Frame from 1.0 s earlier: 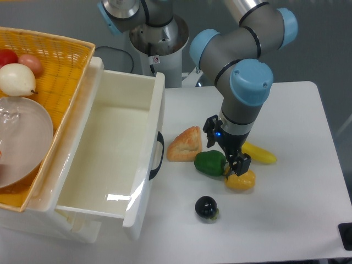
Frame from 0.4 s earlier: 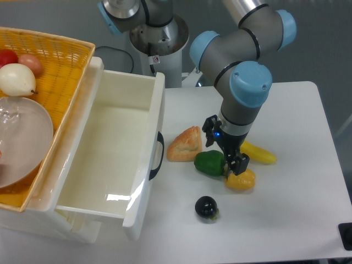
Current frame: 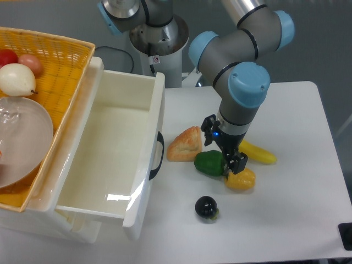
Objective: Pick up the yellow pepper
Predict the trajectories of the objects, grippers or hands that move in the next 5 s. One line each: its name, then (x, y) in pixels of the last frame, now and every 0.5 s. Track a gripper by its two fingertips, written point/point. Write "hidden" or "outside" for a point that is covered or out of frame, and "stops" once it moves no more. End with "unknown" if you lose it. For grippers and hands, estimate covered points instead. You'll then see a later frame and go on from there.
yellow bell pepper: (240, 179) (240, 179) (240, 179) (240, 179) (240, 179) (240, 179) (240, 179) (240, 179) (240, 179) (240, 175) (241, 169)
gripper: (227, 170)/(208, 145) (226, 170)/(206, 147) (228, 177)/(214, 150) (231, 184)/(225, 156) (238, 191)/(233, 163) (244, 189)/(241, 161) (244, 188)/(242, 161) (242, 188)/(240, 161) (241, 188)/(239, 162) (241, 181)/(240, 170) (245, 173)/(243, 163)

